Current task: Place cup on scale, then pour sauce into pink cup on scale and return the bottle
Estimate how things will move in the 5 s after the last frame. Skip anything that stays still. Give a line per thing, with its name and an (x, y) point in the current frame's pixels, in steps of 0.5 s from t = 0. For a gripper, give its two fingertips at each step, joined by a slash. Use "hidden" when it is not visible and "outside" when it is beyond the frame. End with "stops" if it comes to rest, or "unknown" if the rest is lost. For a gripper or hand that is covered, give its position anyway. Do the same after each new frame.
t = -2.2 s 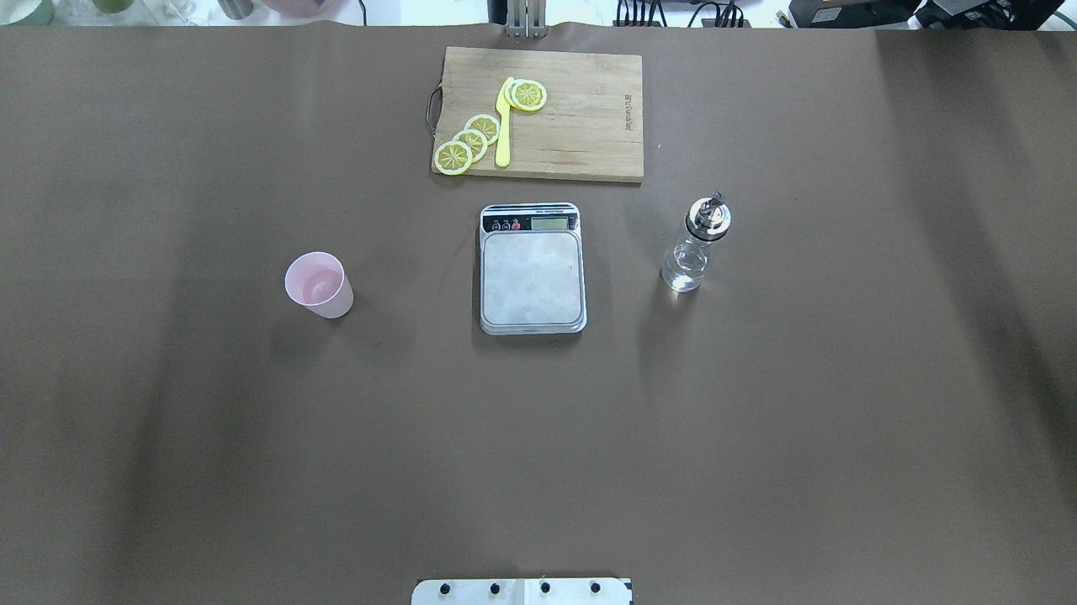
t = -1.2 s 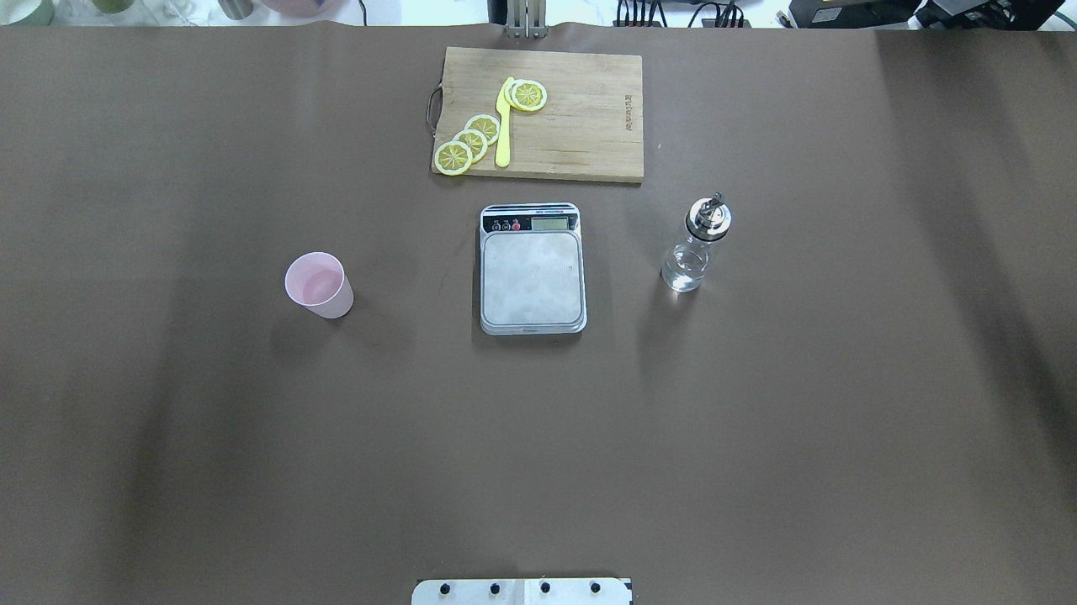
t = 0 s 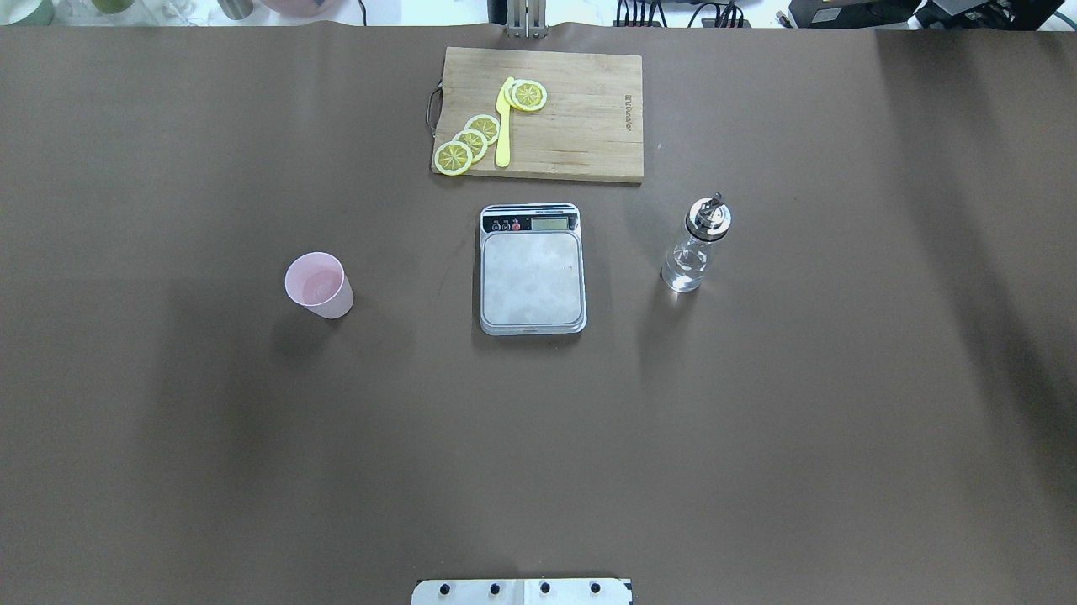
pink plastic cup: (320, 284) (320, 284) (320, 284) (320, 284) (320, 284) (320, 284) (324, 278) (353, 252) (435, 211) (512, 222) (519, 238)
robot's left gripper: outside (42, 147)/(120, 151) (182, 212)/(250, 204) (227, 245)/(294, 238) (251, 263)/(313, 258) (261, 273)/(319, 267) (294, 273)/(299, 273) (310, 251)/(312, 250) (405, 213)/(407, 212) (479, 226)/(481, 225) (488, 242)/(490, 241)
robot's right gripper: outside (1065, 129)/outside (1049, 112)/outside (1043, 114)/outside (1041, 114)/outside (1040, 111)/outside (1039, 110)/outside (1029, 100)/outside (1008, 97)/(1070, 91) (1001, 99)/(1063, 92) (994, 100)/(1056, 95)

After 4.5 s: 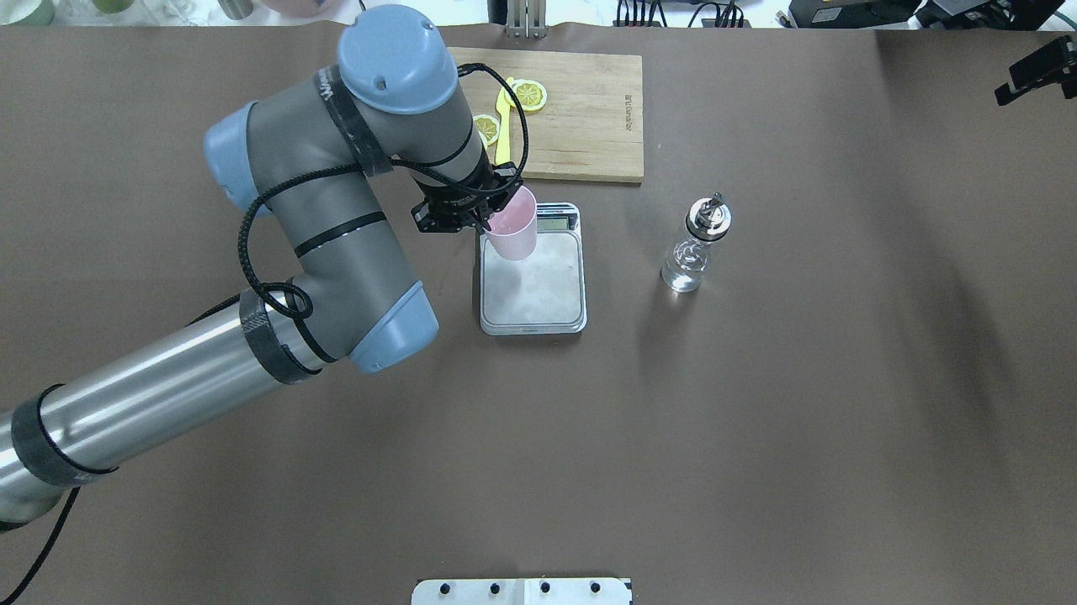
pink plastic cup: (512, 222) (519, 238) (525, 253) stops
robot's left gripper: (478, 226)/(480, 225) (488, 242)/(490, 241) (495, 255)/(496, 255) (495, 263)/(498, 261) (461, 257)/(504, 239) (369, 241)/(438, 216) (335, 238)/(405, 214) (317, 242)/(388, 219) stops
robot's right gripper: (1001, 99)/(1063, 92) (995, 100)/(1057, 95) (988, 103)/(1050, 98) (985, 103)/(1047, 97) (955, 96)/(1019, 88) (856, 124)/(927, 117) (798, 164)/(872, 157) (711, 255)/(786, 249) (682, 296)/(753, 285) (687, 301)/(753, 289) (695, 281)/(760, 268)

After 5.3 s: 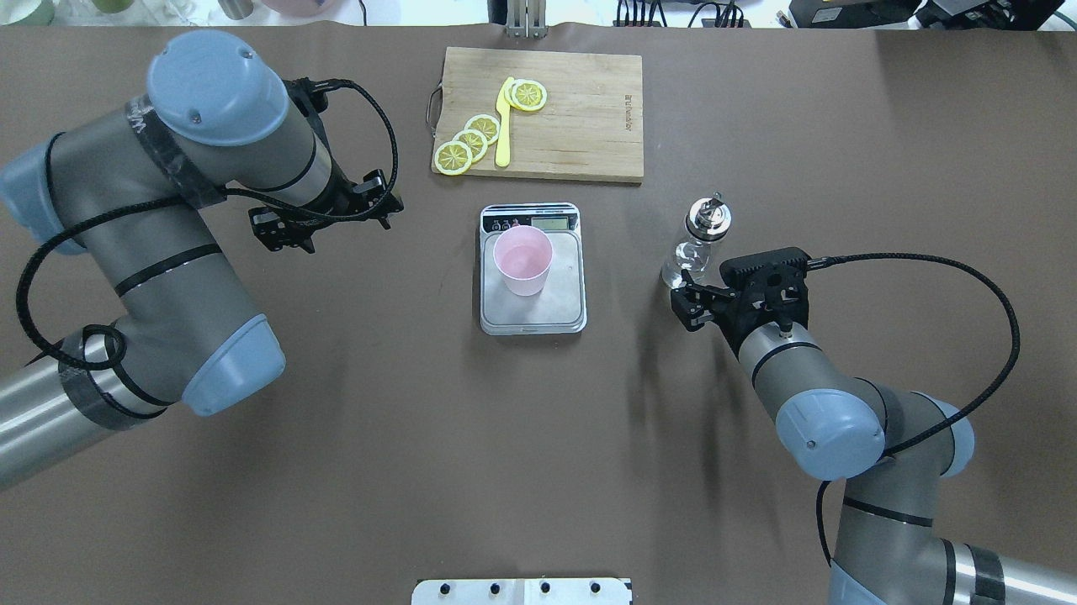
clear glass bottle with metal spout: (695, 245) (695, 245) (695, 245) (695, 245) (695, 245) (695, 231) (695, 208) (682, 214) (669, 217) (662, 208) (655, 198)
robot's left gripper: (313, 244)/(382, 223) (312, 244)/(380, 223) (311, 246)/(380, 224) (311, 246)/(379, 225) (311, 246)/(379, 225) (311, 245)/(379, 224) (311, 245)/(379, 224) (304, 234)/(372, 213) (287, 234)/(356, 215) stops
robot's right gripper: (686, 276)/(750, 263) (677, 276)/(740, 264) (671, 264)/(734, 252) (668, 250)/(730, 240) (662, 244)/(723, 235) (666, 236)/(709, 229) (671, 209)/(716, 194) (677, 207)/(718, 181) (656, 219)/(685, 189) (659, 210)/(677, 180) (643, 200)/(653, 170)

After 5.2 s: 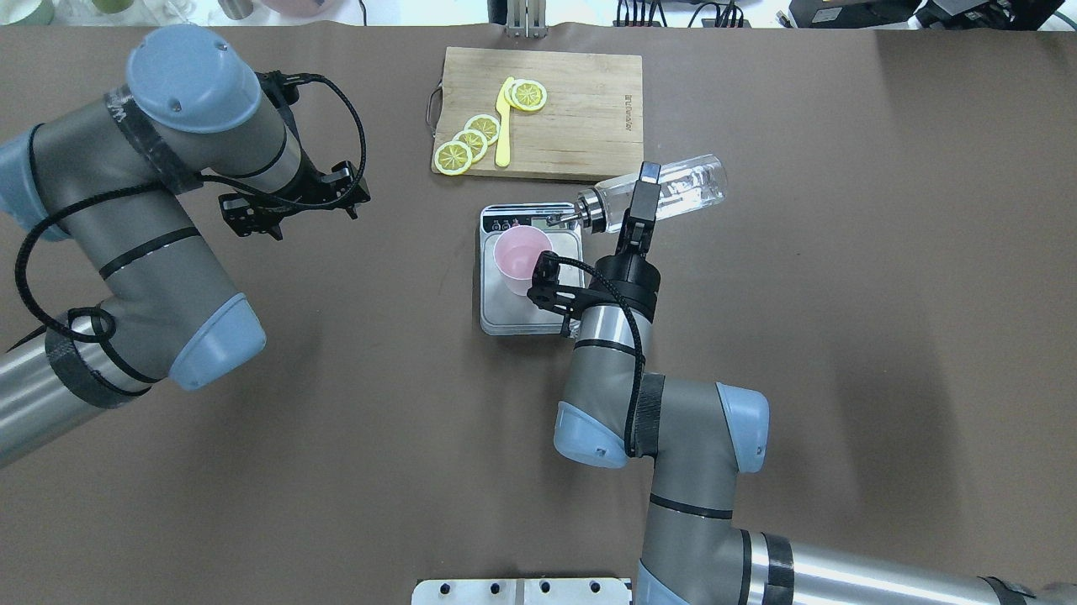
clear glass bottle with metal spout: (653, 195) (653, 183) (653, 176) (653, 170) (653, 164) (674, 171) (707, 189) (720, 195) (722, 202) stops
robot's right gripper: (642, 195)/(649, 165) (646, 183)/(645, 155) (647, 173)/(644, 147) (645, 180)/(652, 152) (639, 170)/(661, 136) (657, 168)/(699, 141) (693, 189)/(740, 174) (693, 189)/(740, 182) (700, 197)/(745, 191) (694, 203)/(738, 197) (694, 206)/(737, 202)

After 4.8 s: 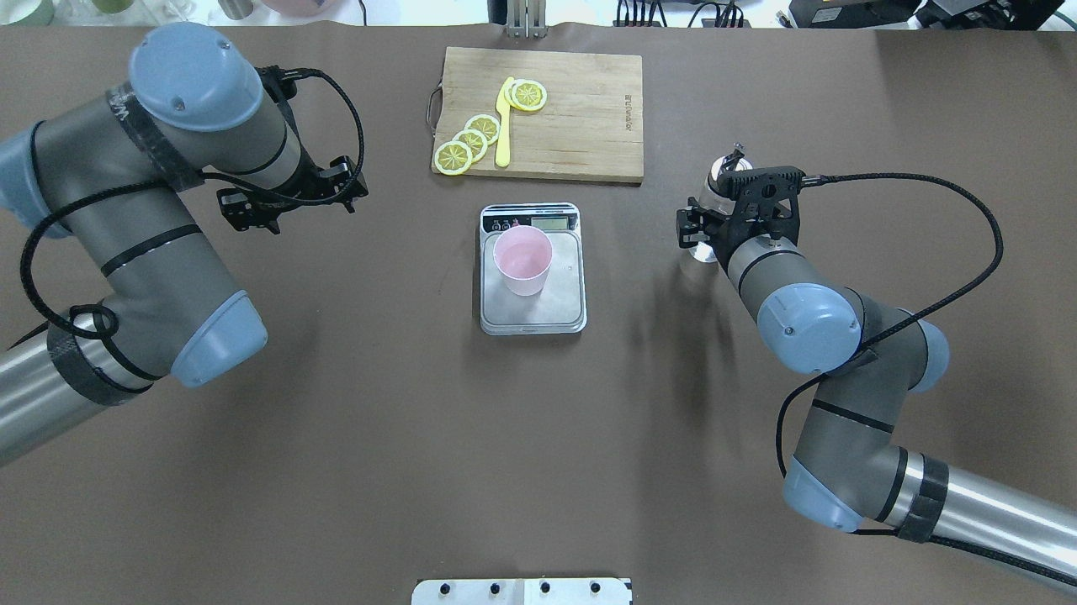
robot's left gripper: (278, 225)/(346, 207) (277, 226)/(345, 208) (277, 227)/(345, 208) (276, 226)/(344, 208) (276, 226)/(344, 208) (277, 227)/(345, 208) (289, 224)/(357, 205) (335, 239)/(404, 223) (399, 263)/(467, 249) (438, 253)/(505, 236) (412, 218)/(480, 201)
robot's right gripper: (693, 204)/(737, 200) (695, 207)/(738, 203) (694, 207)/(737, 203) (679, 208)/(739, 202) (684, 213)/(749, 205) (705, 224)/(772, 215) (757, 206)/(825, 197) (871, 137)/(942, 125) (981, 120)/(1044, 108) (1037, 111)/outside (1057, 127)/outside

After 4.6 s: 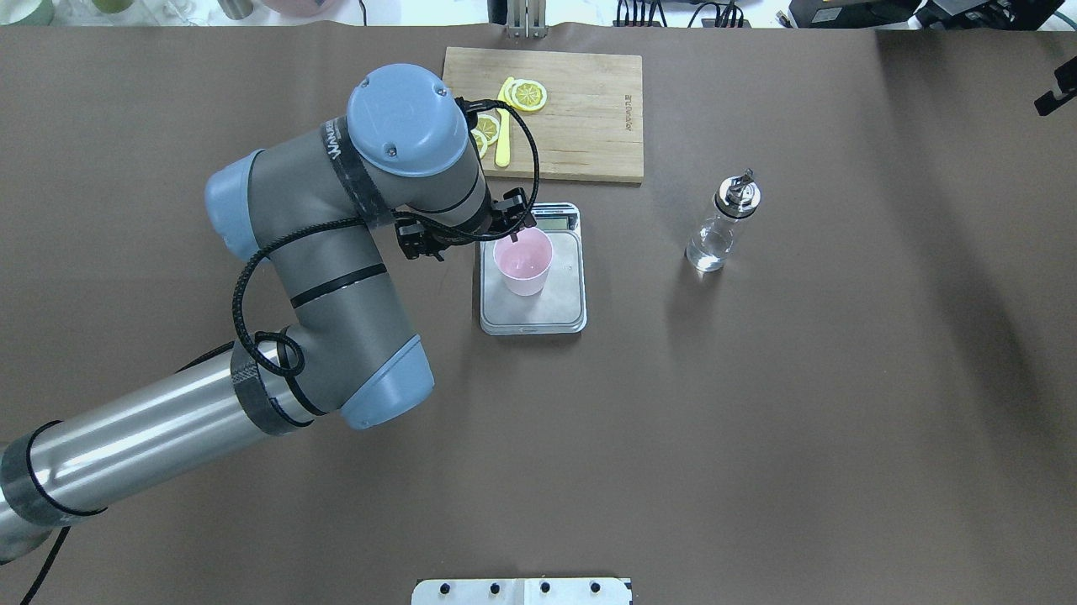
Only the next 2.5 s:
robot's left gripper: (441, 251)/(508, 234) (378, 191)/(448, 178) (87, 87)/(168, 98) outside outside outside
robot's right gripper: (1042, 111)/outside (1063, 139)/outside outside outside outside outside

